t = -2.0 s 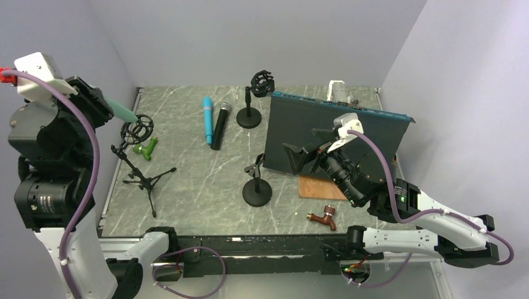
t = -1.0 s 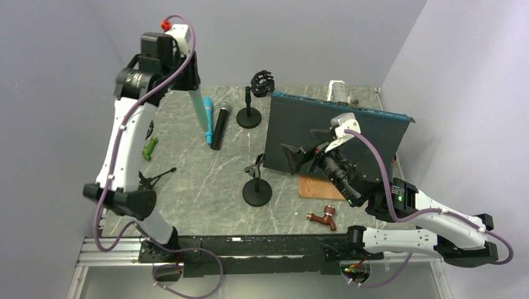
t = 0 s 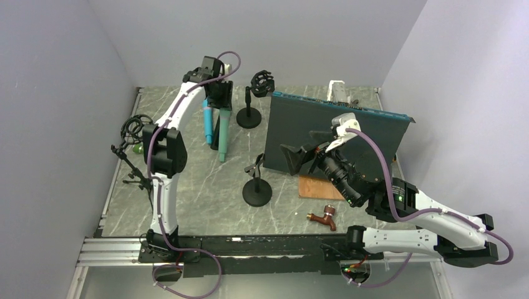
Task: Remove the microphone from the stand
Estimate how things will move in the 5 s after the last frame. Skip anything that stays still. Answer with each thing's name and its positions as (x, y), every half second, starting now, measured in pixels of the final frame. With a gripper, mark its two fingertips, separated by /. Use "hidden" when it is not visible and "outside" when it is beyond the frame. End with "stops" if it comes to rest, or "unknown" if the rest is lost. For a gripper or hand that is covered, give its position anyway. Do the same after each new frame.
blue microphone: (207, 120) (204, 121) (200, 121) (197, 122) (190, 125) (177, 129) (166, 132) (161, 133) stops
black microphone with silver head: (220, 126) (217, 126) (213, 125) (210, 125) stops
robot's left gripper: (223, 109)/(232, 109) (230, 109)/(238, 110) (228, 110)/(237, 111) (224, 110)/(235, 111) (218, 102)/(237, 104) (199, 67)/(224, 67) (180, 84)/(208, 89) (132, 118)/(166, 120) (115, 155)/(148, 150) (112, 173)/(134, 159) (112, 167)/(136, 148)
robot's right gripper: (282, 143)/(309, 131) (283, 144)/(310, 132) (282, 145)/(309, 134) (281, 145)/(308, 134) (281, 145)/(307, 134) (279, 145)/(306, 134) (279, 147)/(305, 133) (277, 150)/(303, 135) (273, 151)/(299, 135) (272, 151)/(298, 135) (278, 149)/(304, 134)

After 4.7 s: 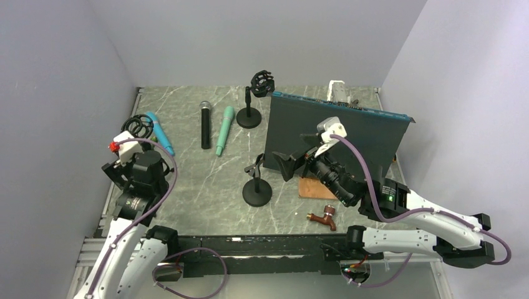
black tripod microphone stand with ring mount: (141, 164) (141, 164) (151, 162) (171, 158) (221, 154) (227, 154) stops
robot's left gripper: (116, 169)/(139, 152) (117, 163)/(138, 148) (132, 155)/(132, 155) (160, 153)/(160, 153) (209, 146)/(209, 146) (214, 153)/(233, 155) (196, 150)/(215, 157) (199, 160)/(203, 152) (204, 165)/(201, 152) (208, 163)/(207, 153) (208, 159)/(213, 158)
robot's right gripper: (274, 150)/(300, 134) (283, 148)/(309, 133) (282, 149)/(309, 135) (276, 151)/(302, 136) (269, 153)/(295, 138) (265, 153)/(290, 138) (263, 150)/(288, 135) (253, 148)/(277, 130) (245, 155)/(267, 135) stops

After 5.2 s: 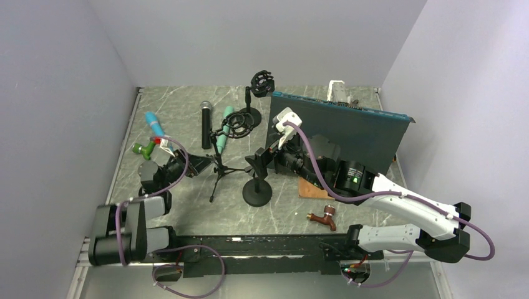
robot's left gripper: (211, 159)/(214, 158) (215, 158)/(216, 158) (215, 158)/(215, 158) (214, 158)/(214, 157) (209, 156)/(209, 155) (210, 161)/(210, 159) (206, 171)/(205, 158) (203, 164)/(208, 157) (211, 166)/(214, 164) (210, 163)/(216, 161) (210, 160)/(214, 159)

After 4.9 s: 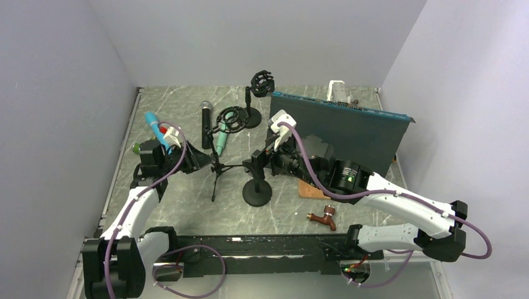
robot's left gripper: (210, 160)/(215, 158) (214, 158)/(214, 158) (208, 154)/(212, 151) (212, 151)/(214, 148) (215, 152)/(217, 149) (218, 151)/(218, 150) (214, 151)/(213, 150) (215, 155)/(213, 148) (199, 154)/(200, 145) (205, 114)/(208, 112) (224, 111)/(229, 108)

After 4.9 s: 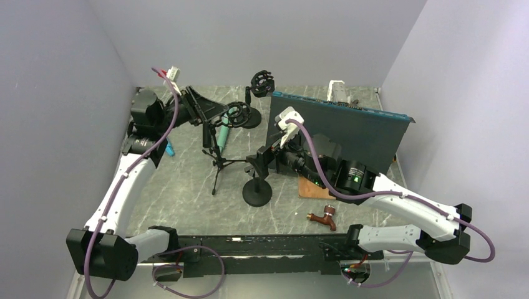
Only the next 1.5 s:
robot's left gripper: (223, 109)/(228, 107) (225, 128)/(231, 125) (223, 141)/(230, 138) (220, 127)/(229, 129)
robot's right gripper: (248, 155)/(270, 136) (249, 154)/(271, 136) (249, 154)/(271, 136) (263, 147)/(289, 132)

